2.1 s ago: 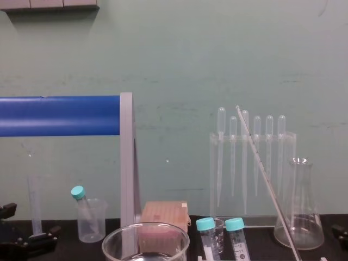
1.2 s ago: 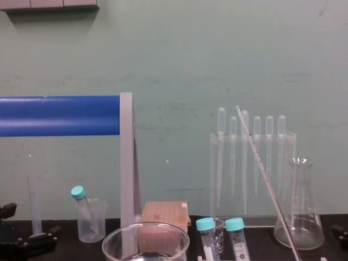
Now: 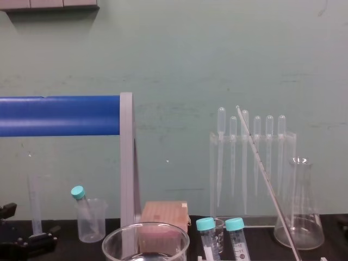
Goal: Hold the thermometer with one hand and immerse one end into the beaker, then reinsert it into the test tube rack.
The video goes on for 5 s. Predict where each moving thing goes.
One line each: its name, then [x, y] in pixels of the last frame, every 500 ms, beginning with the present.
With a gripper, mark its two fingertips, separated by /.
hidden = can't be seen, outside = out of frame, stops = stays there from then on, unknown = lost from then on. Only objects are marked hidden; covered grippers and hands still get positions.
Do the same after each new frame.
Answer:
right gripper: outside [327, 119]/[347, 116] [277, 83]/[319, 83] [237, 114]/[277, 115] [228, 137]/[265, 137] [226, 149]/[263, 149] [224, 153]/[260, 153] [225, 153]/[260, 153] [230, 153]/[258, 153] [240, 154]/[250, 153] [243, 154]/[247, 154]

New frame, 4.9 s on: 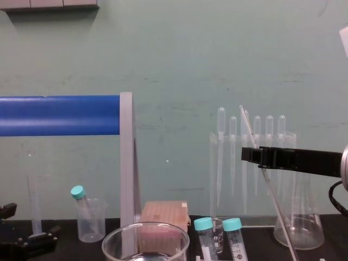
glass thermometer: [278, 211] [278, 205] [275, 176] [250, 107] [214, 71] [170, 100] [135, 127] [135, 147] [134, 168] stops
right gripper: [243, 154]/[247, 154] [243, 147]/[248, 147] [244, 112]/[249, 113] [229, 45]/[233, 45] [197, 6]/[202, 7] [149, 22]/[155, 24] [111, 42]/[116, 44] [109, 74]/[114, 75] [107, 106]/[112, 106] [106, 111]/[112, 112] [105, 110]/[111, 111]

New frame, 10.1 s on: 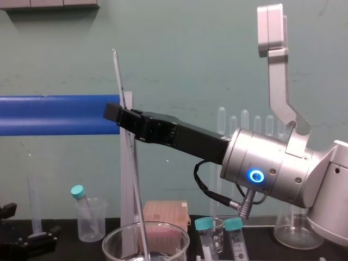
glass thermometer: [133, 169] [133, 169] [133, 169] [133, 169] [133, 169] [133, 169] [133, 169] [136, 116] [183, 39] [285, 60] [323, 107]
right gripper: [106, 110]/[111, 111] [106, 110]/[111, 111] [106, 110]/[111, 111] [106, 110]/[111, 111] [106, 110]/[111, 111] [106, 110]/[111, 111] [106, 110]/[111, 111] [117, 44]/[123, 46] [171, 0]/[177, 0] [273, 0]/[278, 0] [307, 33]/[312, 33]

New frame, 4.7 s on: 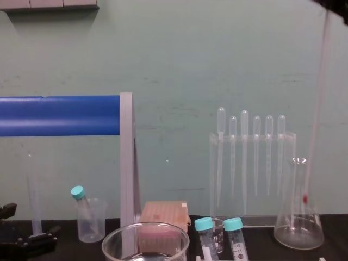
glass thermometer: [321, 78] [325, 127] [317, 148] [310, 169] [305, 183] [304, 191] [301, 194] [294, 201] [286, 207] [282, 211] [282, 211]
right gripper: [307, 0]/[312, 0] [307, 54]/[313, 55] [298, 82]/[303, 83] [289, 108]/[294, 108] [283, 124]/[288, 124] [281, 132]/[286, 132] [279, 133]/[287, 133] [275, 133]/[290, 132] [270, 132]/[292, 131] [281, 135]/[307, 134] [316, 144]/[341, 141]

